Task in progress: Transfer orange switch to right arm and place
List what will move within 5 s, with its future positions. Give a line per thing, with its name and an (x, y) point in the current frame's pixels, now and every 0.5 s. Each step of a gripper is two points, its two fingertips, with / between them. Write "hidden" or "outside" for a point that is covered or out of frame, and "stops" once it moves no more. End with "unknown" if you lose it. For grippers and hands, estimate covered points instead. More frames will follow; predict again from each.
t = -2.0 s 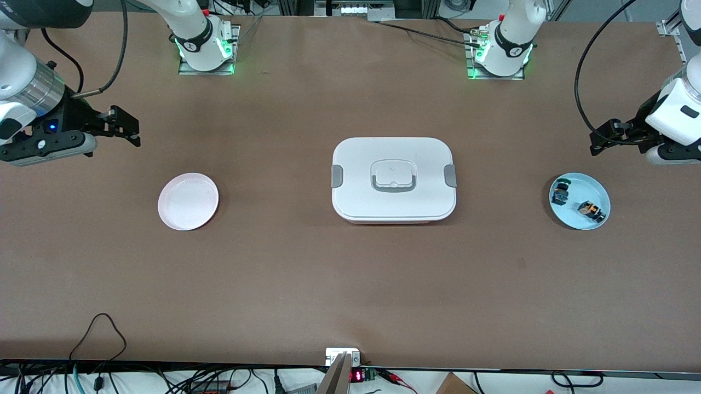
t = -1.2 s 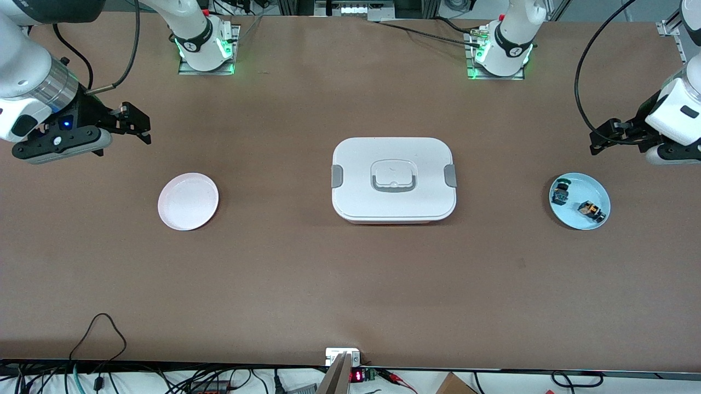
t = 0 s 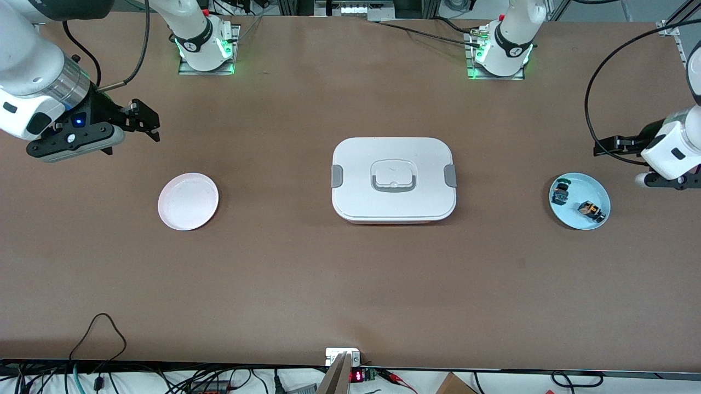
orange and black switch: (592, 211) (592, 211) (592, 211) (592, 211) (592, 211) (592, 211) (592, 211) (581, 208) (569, 205) (552, 201) (478, 189)
robot's left gripper: (595, 152)/(635, 153) (604, 178)/(640, 192) (602, 191)/(635, 208) (595, 200)/(624, 218) (588, 203)/(615, 221) (581, 203)/(607, 221) (580, 203)/(605, 220) (582, 203)/(601, 217) (585, 188)/(603, 205) (544, 191)/(557, 214) (473, 181)/(476, 208)

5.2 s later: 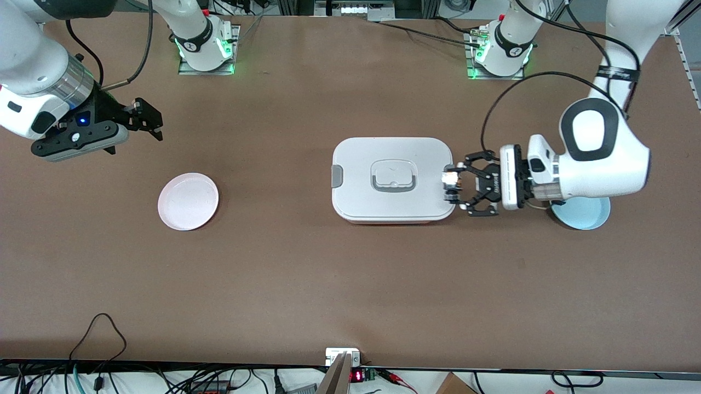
orange and black switch: (451, 185) (417, 174) (382, 162) (361, 155) stops
robot's left gripper: (446, 173)/(447, 201) (388, 152)/(387, 182) (358, 144)/(358, 172) stops
robot's right gripper: (115, 150)/(158, 138) (115, 150)/(158, 138) (115, 150)/(158, 138) (131, 152)/(172, 139) (166, 153)/(202, 134) (243, 153)/(259, 133) (337, 169)/(343, 153) (364, 165)/(371, 149) (368, 163)/(375, 148) (368, 159)/(374, 146) (368, 155)/(372, 146)

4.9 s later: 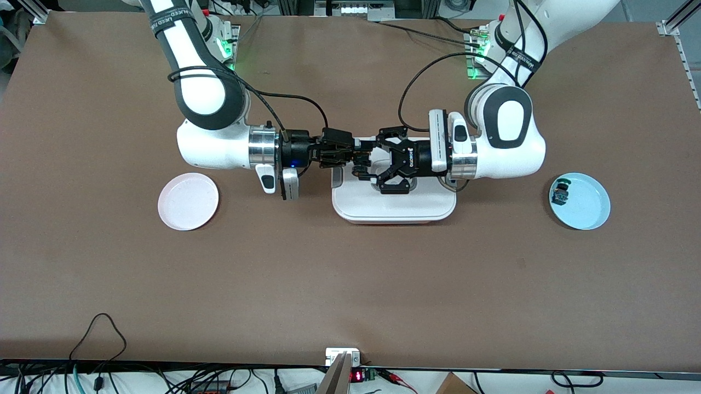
orange and black switch: (360, 158) (359, 158) (349, 162) (339, 166) (284, 168) (197, 165) (144, 177) (153, 179) (165, 180) (180, 186) (190, 195)
robot's left gripper: (357, 147)/(357, 176) (356, 147)/(356, 176) (357, 145)/(357, 178) (363, 144)/(364, 183) (397, 142)/(395, 182) (417, 143)/(420, 180) (467, 144)/(486, 175) (530, 155)/(566, 175) (573, 151)/(618, 152) (574, 148)/(619, 148) (575, 145)/(620, 145)
robot's right gripper: (368, 155)/(372, 146) (369, 153)/(371, 147) (368, 154)/(370, 148) (361, 159)/(364, 153) (293, 161)/(292, 155) (206, 157)/(204, 151) (146, 169)/(155, 164) (135, 168)/(148, 166) (161, 177)/(173, 175) (177, 184)/(188, 183) (187, 194)/(197, 193)

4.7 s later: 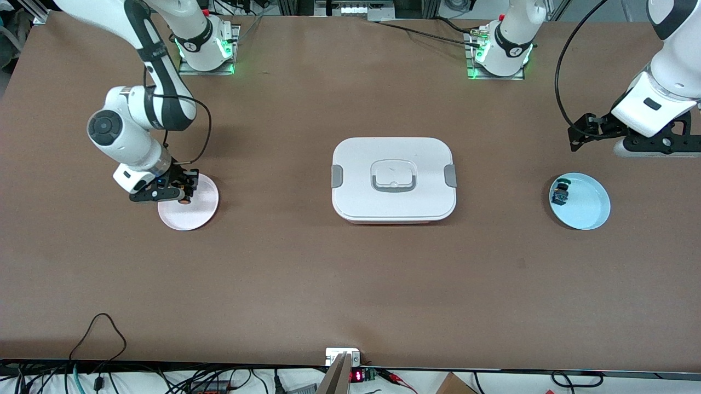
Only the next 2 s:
robot's right gripper: (182, 188)/(192, 187) (187, 194)/(198, 193) (173, 196)/(201, 193) (122, 164)/(161, 157) (105, 151)/(146, 144)

